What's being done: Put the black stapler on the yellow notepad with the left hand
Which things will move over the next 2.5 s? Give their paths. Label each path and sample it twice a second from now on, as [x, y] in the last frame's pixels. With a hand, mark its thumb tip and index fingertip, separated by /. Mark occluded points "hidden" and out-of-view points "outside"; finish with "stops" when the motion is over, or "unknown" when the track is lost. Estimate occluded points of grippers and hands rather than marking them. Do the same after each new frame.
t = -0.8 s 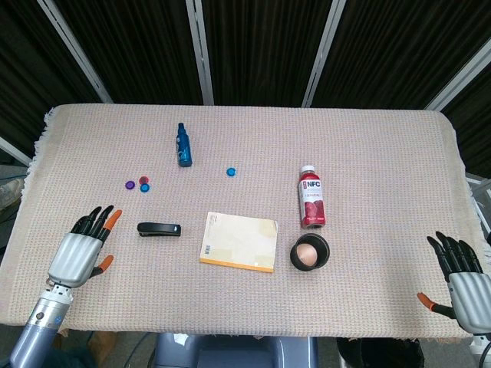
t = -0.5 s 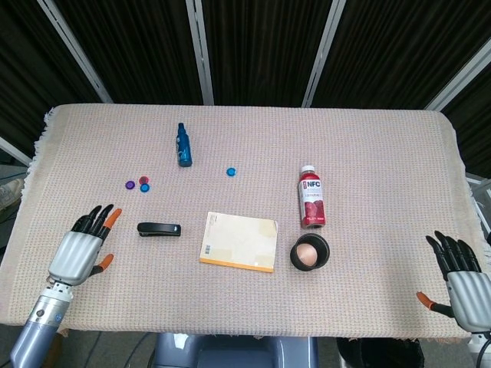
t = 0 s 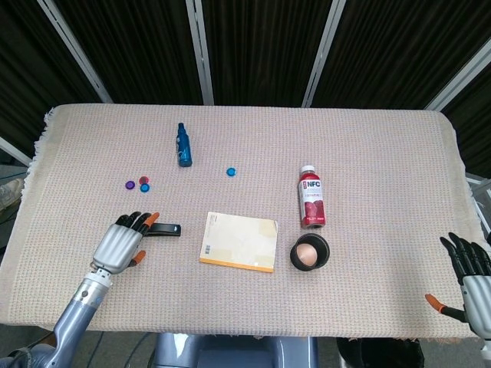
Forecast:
black stapler: [159, 229] [159, 229] [167, 231] [190, 232] [228, 234] [245, 238]
left robot hand: [143, 251]/[158, 214] [156, 243]/[170, 212] [170, 241]/[178, 216] [196, 239]/[202, 219] [233, 241]/[244, 218] [249, 246]/[267, 219]
right robot hand: [427, 295]/[441, 238] [440, 297]/[461, 240] [442, 297]/[465, 239] [446, 297]/[472, 240] [454, 297]/[482, 239] [460, 294]/[489, 238]

